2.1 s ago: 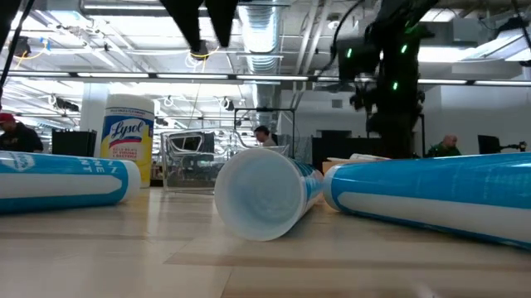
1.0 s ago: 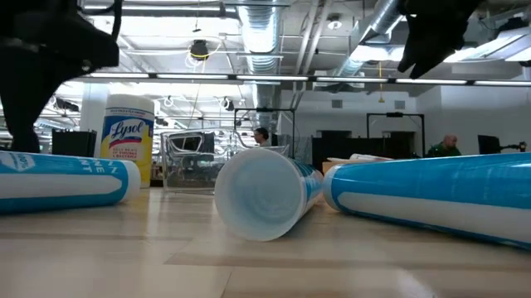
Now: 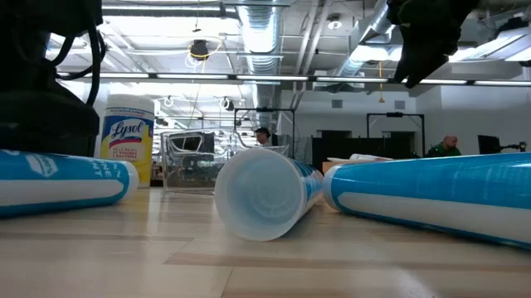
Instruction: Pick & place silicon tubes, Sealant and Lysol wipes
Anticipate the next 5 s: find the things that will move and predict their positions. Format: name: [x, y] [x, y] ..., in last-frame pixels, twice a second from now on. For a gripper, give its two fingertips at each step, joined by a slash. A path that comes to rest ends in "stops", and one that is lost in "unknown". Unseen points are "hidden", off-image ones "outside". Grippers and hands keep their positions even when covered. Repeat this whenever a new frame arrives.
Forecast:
orange and white sealant tube: hidden [17, 151] [66, 20] [236, 2] [303, 7] [322, 4] [330, 4] [330, 5] [331, 5] [333, 9] [335, 24]
robot's left gripper: outside outside [103, 50]/[132, 42] outside outside outside outside outside outside outside [291, 8]/outside
robot's right gripper: [397, 82]/[408, 87] [397, 82]/[407, 87] [395, 68]/[396, 83] outside/[341, 15] outside outside outside outside/[299, 3] outside outside/[306, 8] [314, 21]/[318, 37]

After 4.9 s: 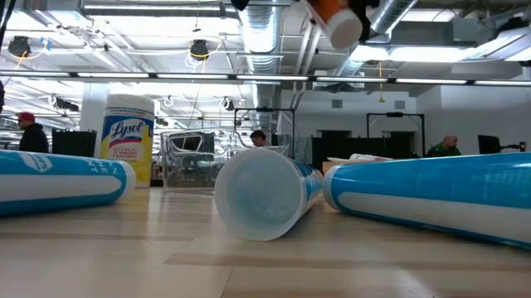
orange and white sealant tube: [330, 12] [356, 76] [374, 129] [380, 157] [383, 165] [387, 167] [392, 170] stops
robot's left gripper: outside [236, 59]/[270, 40] [218, 61]/[253, 46] [217, 58]/[252, 42] [217, 58]/[252, 42] [217, 58]/[252, 42] [217, 58]/[252, 42] [215, 58]/[249, 43] [171, 50]/[204, 40] [126, 29]/[150, 22] [116, 13]/outside
robot's right gripper: [308, 3]/[311, 22] [359, 95]/[366, 97] [375, 147]/[381, 143] [391, 179]/[395, 172] [395, 178]/[401, 169] [411, 175]/[415, 165] [409, 172]/[413, 162] [400, 132]/[408, 126] [408, 34]/[411, 61] outside outside

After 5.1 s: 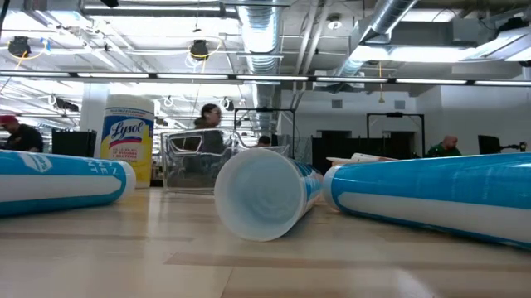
blue and white silicone tube: [448, 198] [448, 198] [448, 198] [448, 198] [448, 198] [448, 198] [447, 197] [446, 197] [441, 196] [440, 196] [442, 166]
blue and white silicone tube: [269, 193] [269, 193] [269, 193] [269, 193] [269, 193] [268, 193] [264, 193] [261, 193] [242, 192] [232, 191] [233, 191]
robot's left gripper: [115, 7]/outside [95, 21]/[108, 1] [67, 65]/[78, 40] [67, 65]/[76, 41] [67, 65]/[76, 40] [67, 64]/[76, 38] [68, 63]/[77, 35] [65, 64]/[74, 35] [64, 64]/[73, 34] [65, 61]/[72, 28] [69, 54]/[71, 16]
robot's right gripper: outside outside [378, 63]/[411, 86] [384, 91]/[416, 106] [384, 95]/[417, 107] [401, 90]/[437, 103] [430, 131]/[471, 137] [475, 243]/[508, 224] [471, 264]/[500, 240] [466, 260]/[494, 238] [467, 238]/[492, 221]

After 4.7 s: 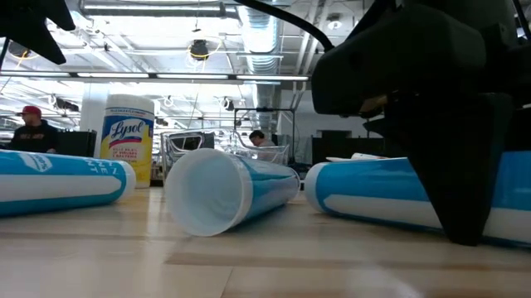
blue and white silicone tube: [440, 196] [444, 150] [444, 55] hidden hidden hidden hidden hidden hidden hidden [231, 22]
robot's left gripper: [65, 61]/[71, 28] [76, 44]/outside outside outside outside outside outside outside outside outside [226, 15]/[240, 0]
robot's right gripper: [468, 259]/[495, 238] [467, 201]/[491, 187] [384, 32]/[416, 51] outside outside outside outside outside outside outside outside/[326, 11]

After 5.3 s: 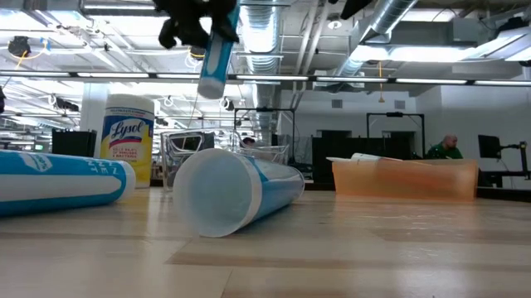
blue and white silicone tube: [221, 43] [228, 116] [216, 147] [211, 161] [207, 170] [207, 174] stops
robot's left gripper: [223, 44]/[237, 37] [237, 105]/[250, 104] [224, 146]/[236, 149] [216, 167]/[228, 171] [213, 173]/[230, 179] [227, 111]/[244, 112] [179, 52]/[197, 44] [119, 44]/[138, 31] [72, 77]/[99, 64] [45, 121]/[85, 112] [5, 209]/[54, 210]
robot's right gripper: [335, 5]/[345, 19] [337, 10]/[349, 22] [339, 7]/[351, 20] [342, 9]/[353, 21] [342, 9]/[354, 22] [342, 10]/[353, 22] [346, 6]/[358, 8] [386, 0]/[396, 0] outside/[412, 12] [395, 30]/[397, 42] [386, 36]/[388, 49]

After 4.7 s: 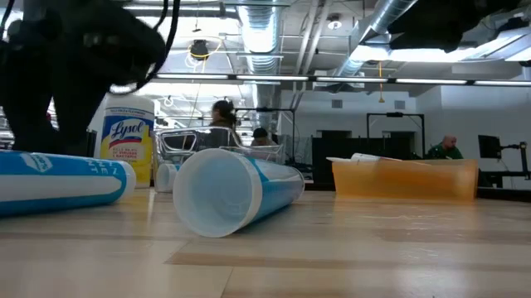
blue and white silicone tube: [51, 183] [55, 183] [91, 62] [197, 80] [225, 127] [221, 164] [222, 171] stops
robot's left gripper: [30, 145]/[72, 141] outside/[31, 234] [82, 104]/[109, 94] [224, 83]/[241, 79] [233, 143]/[247, 144] [224, 173]/[237, 176] [224, 172]/[244, 176] [237, 111]/[265, 103] [257, 86]/[305, 67] [252, 152]/[307, 147] [240, 212]/[286, 218]

